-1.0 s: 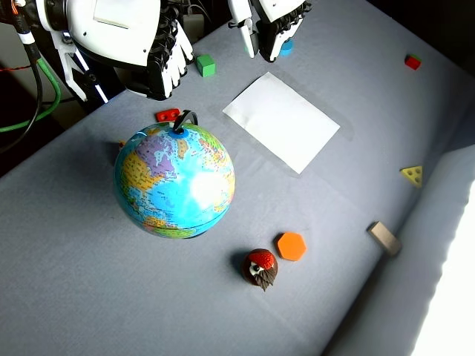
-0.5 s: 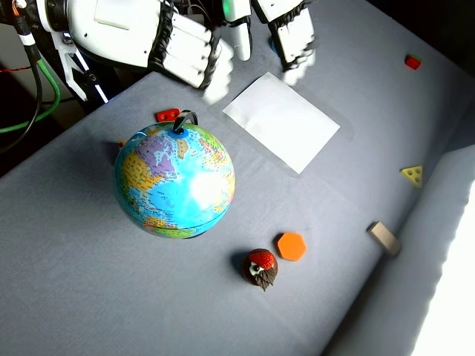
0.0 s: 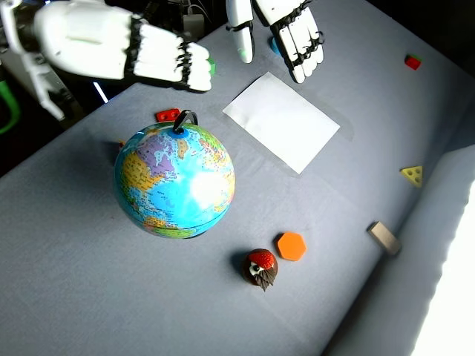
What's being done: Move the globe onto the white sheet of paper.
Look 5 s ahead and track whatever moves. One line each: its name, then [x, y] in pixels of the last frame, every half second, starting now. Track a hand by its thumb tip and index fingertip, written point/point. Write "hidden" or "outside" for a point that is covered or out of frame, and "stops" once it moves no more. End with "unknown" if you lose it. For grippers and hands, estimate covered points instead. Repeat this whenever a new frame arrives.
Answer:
blue globe on black stand: [174, 179] [174, 179] [174, 179] [175, 185] [189, 172] [202, 160] [216, 148] [253, 126] [288, 107] [304, 94] [310, 84]
left white robot hand: [151, 46]/[206, 53] [77, 80]/[122, 79] [86, 133]/[137, 138] [101, 172]/[139, 191] [122, 172]/[160, 188] [143, 171]/[182, 186] [163, 171]/[203, 183] [200, 156]/[235, 166] [236, 137]/[266, 147] [252, 122]/[280, 133] [255, 110]/[282, 122]
right white robot hand: [247, 61]/[300, 81] [229, 79]/[276, 96] [236, 87]/[284, 103] [234, 87]/[281, 104] [233, 85]/[279, 103] [231, 84]/[278, 101] [230, 82]/[277, 100] [228, 81]/[274, 100] [225, 82]/[271, 100] stops

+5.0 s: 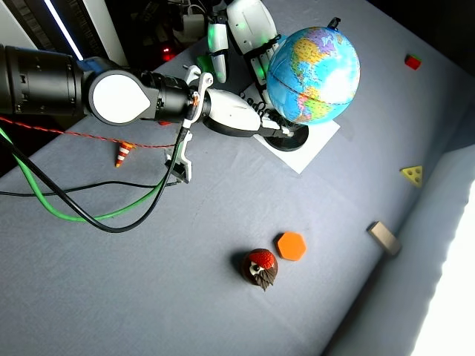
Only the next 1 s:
left white robot hand: [255, 110]/[282, 122] [209, 104]/[252, 133] [168, 99]/[215, 143]
right white robot hand: [222, 82]/[270, 104] [212, 81]/[259, 103] [195, 79]/[247, 104]

